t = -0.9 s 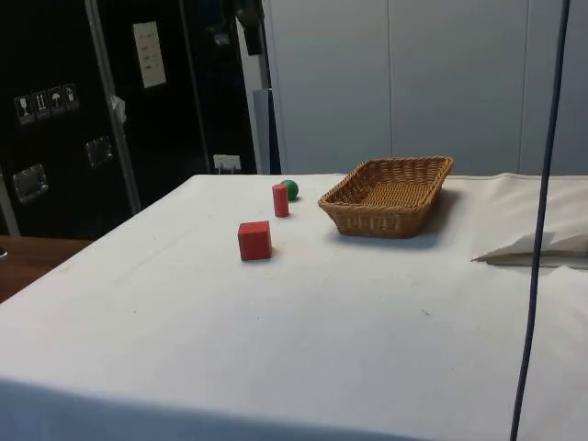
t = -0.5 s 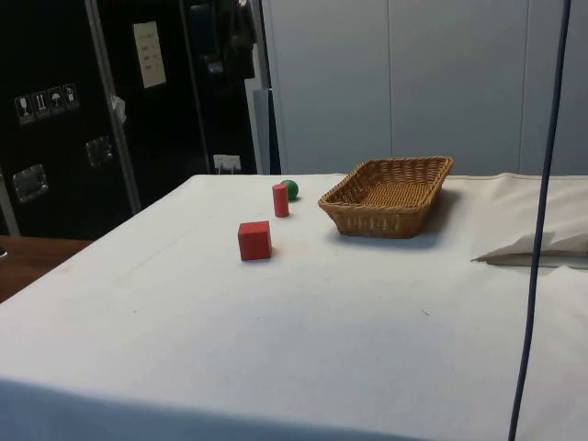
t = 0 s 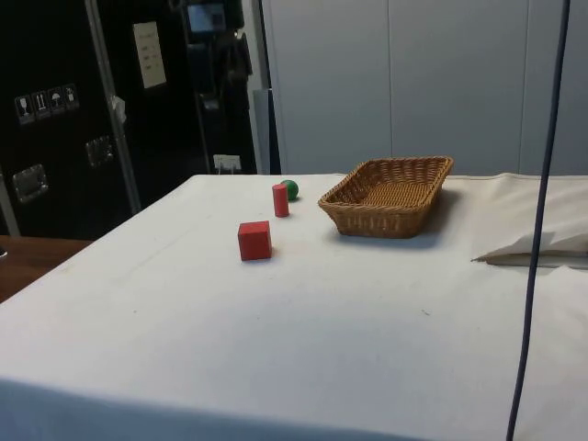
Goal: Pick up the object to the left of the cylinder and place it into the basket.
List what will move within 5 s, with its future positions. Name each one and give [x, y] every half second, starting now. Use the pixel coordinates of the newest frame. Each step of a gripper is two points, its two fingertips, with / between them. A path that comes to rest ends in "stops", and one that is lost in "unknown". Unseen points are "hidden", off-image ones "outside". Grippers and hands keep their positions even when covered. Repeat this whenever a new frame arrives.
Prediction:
red cube: [254, 241] [254, 241] [254, 241] [254, 241] [254, 241] [254, 240] [254, 238] [254, 231] [257, 203] [265, 176] [285, 158]
black robot gripper: [214, 122]/[240, 111] [216, 151]/[236, 137] [224, 175]/[236, 159] [235, 196]/[241, 178] [246, 218]/[249, 199] [255, 239]/[255, 219] [257, 248]/[255, 230] [257, 240]/[256, 226] [261, 211]/[258, 200] [268, 183]/[266, 173] [289, 166]/[285, 157]

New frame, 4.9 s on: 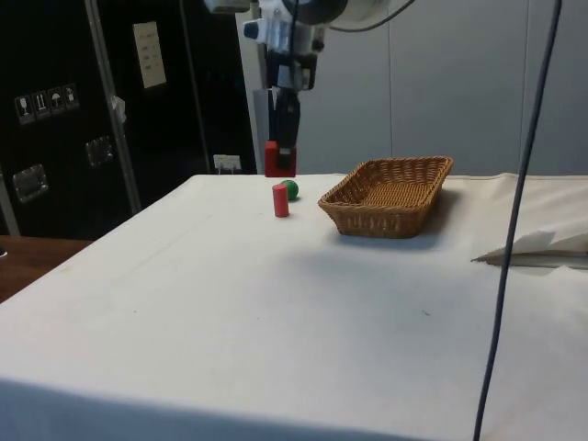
red cube: [280, 159] [304, 154] [324, 157] [344, 159] [366, 161] [390, 166] [397, 168] [398, 174] [400, 180] [408, 187] [412, 191]
black robot gripper: [284, 167]/[280, 158] [310, 161]/[304, 152] [331, 163]/[324, 155] [352, 165]/[344, 157] [374, 167]/[366, 159] [400, 172]/[389, 164] [406, 174]/[394, 165] [407, 180]/[396, 171] [408, 186]/[397, 176] [411, 189]/[397, 175] [404, 184]/[389, 169]

